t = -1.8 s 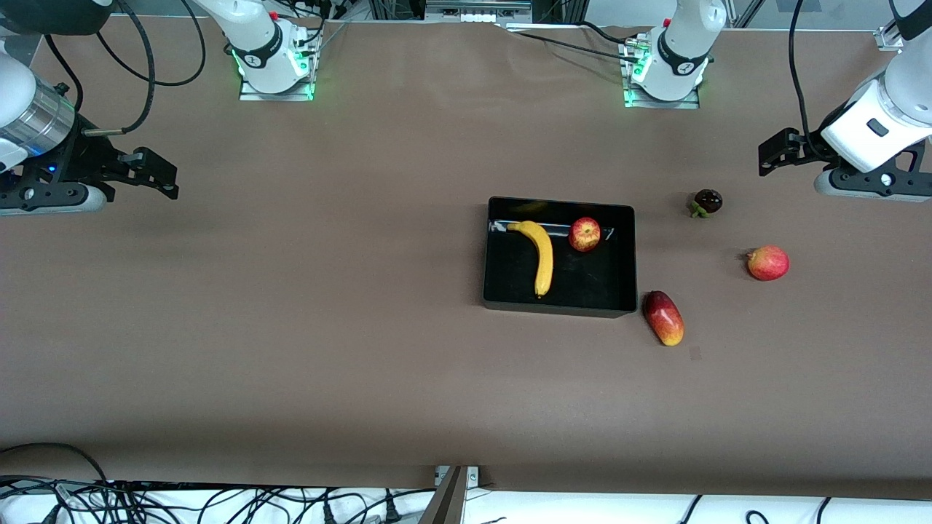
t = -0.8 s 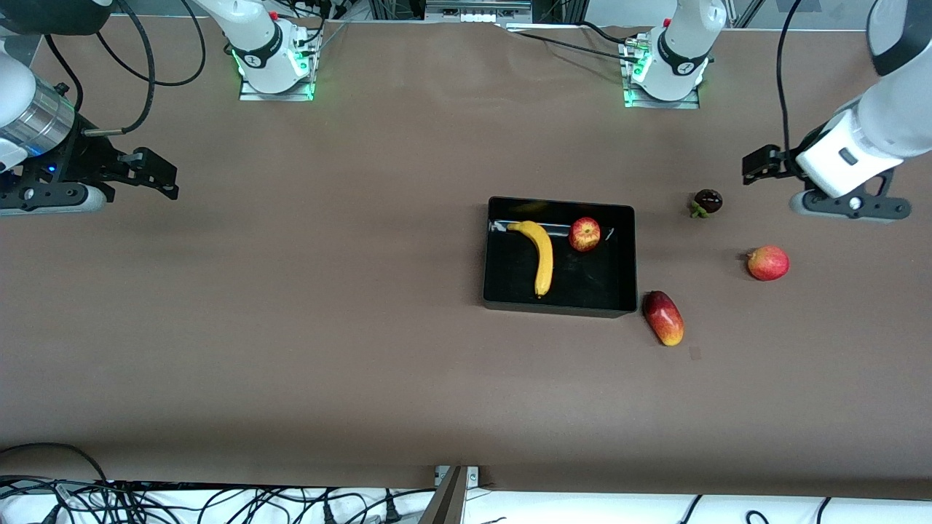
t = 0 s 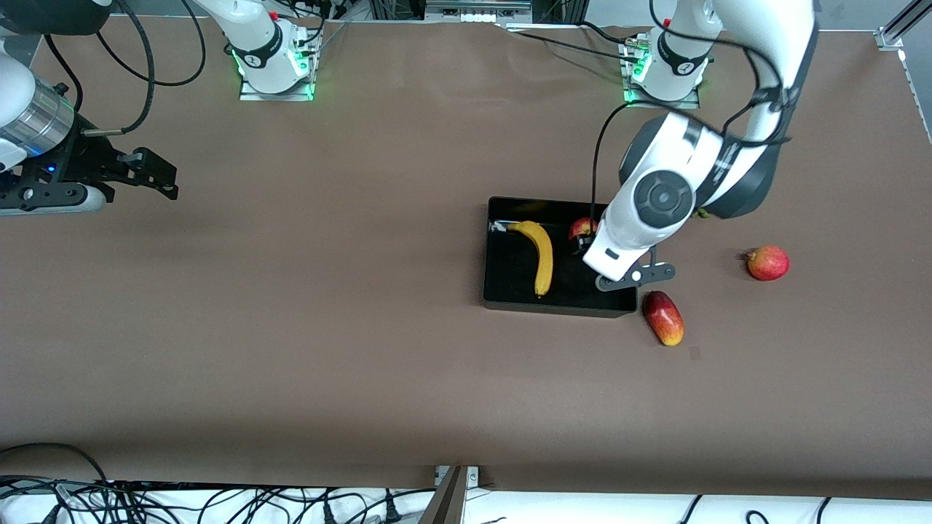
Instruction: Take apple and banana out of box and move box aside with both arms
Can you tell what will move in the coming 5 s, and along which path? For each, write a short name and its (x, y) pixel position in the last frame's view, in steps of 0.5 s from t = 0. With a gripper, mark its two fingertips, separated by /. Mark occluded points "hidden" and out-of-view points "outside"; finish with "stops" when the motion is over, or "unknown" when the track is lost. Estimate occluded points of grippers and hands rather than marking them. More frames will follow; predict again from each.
red-yellow apple: (584, 233) (584, 233) hidden hidden hidden (690, 236) (674, 237) (673, 237) hidden (673, 237) (673, 237)
robot's left gripper: (584, 248)/(627, 240) (574, 247)/(612, 240) (567, 242)/(602, 237) (574, 240)/(600, 237) (631, 246)/(661, 244) (673, 241)/(701, 245) (660, 242)/(686, 247) (666, 240)/(706, 247) (620, 228)/(664, 245) (542, 257)/(580, 270) (521, 253)/(556, 262)

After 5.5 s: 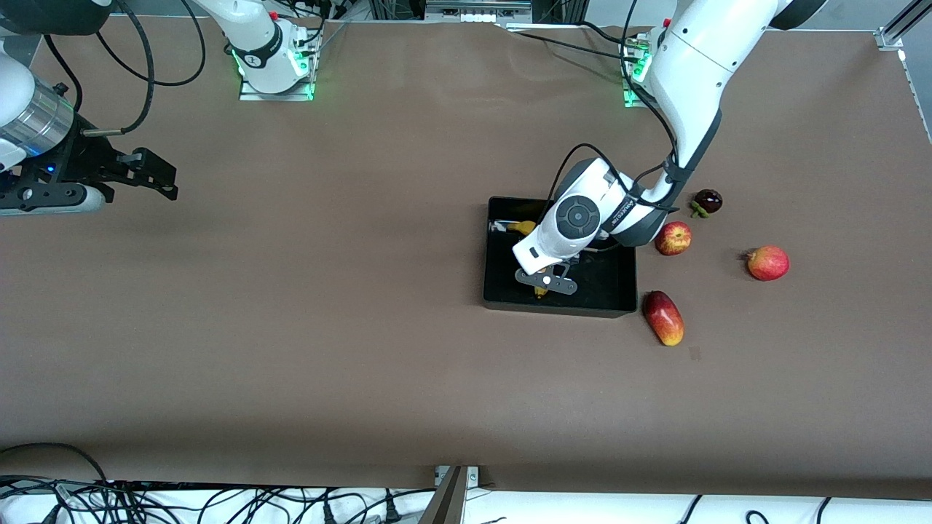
yellow banana: (539, 255) (547, 249) (619, 236) (712, 261) (724, 289) (722, 295) stops
robot's left gripper: (530, 255)/(552, 260) (545, 253)/(559, 256) (615, 239)/(632, 240) (722, 260)/(738, 261) (723, 294)/(737, 297) (726, 301)/(740, 304) (722, 308)/(761, 317) (760, 281)/(813, 292) (794, 239)/(853, 246) (796, 209)/(858, 211) (791, 205)/(851, 206)
robot's right gripper: (115, 197)/(173, 195) (115, 197)/(172, 195) (115, 197)/(173, 195) (115, 197)/(172, 195) (126, 207)/(182, 203) (182, 220)/(235, 212) (249, 218)/(299, 204) (353, 216)/(399, 208) (449, 220)/(489, 220) (470, 219)/(506, 219) (479, 226)/(489, 225)

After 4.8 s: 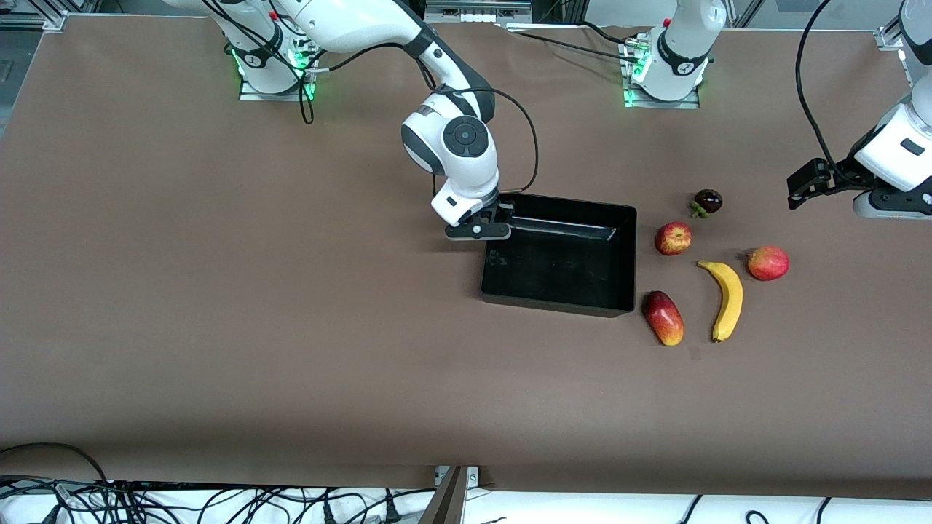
black plastic box: (559, 253) (553, 251) (500, 267) (386, 266) (280, 264) (258, 260) (254, 265) stops
robot's right gripper: (474, 225)/(494, 224) (481, 228)/(483, 228) (417, 248)/(419, 248) (283, 266)/(285, 266) (202, 258)/(204, 257) (190, 248)/(192, 248) (189, 251)/(191, 251) (176, 260)/(193, 258) (147, 259)/(188, 250) (125, 205)/(176, 195) (102, 183)/(158, 171)

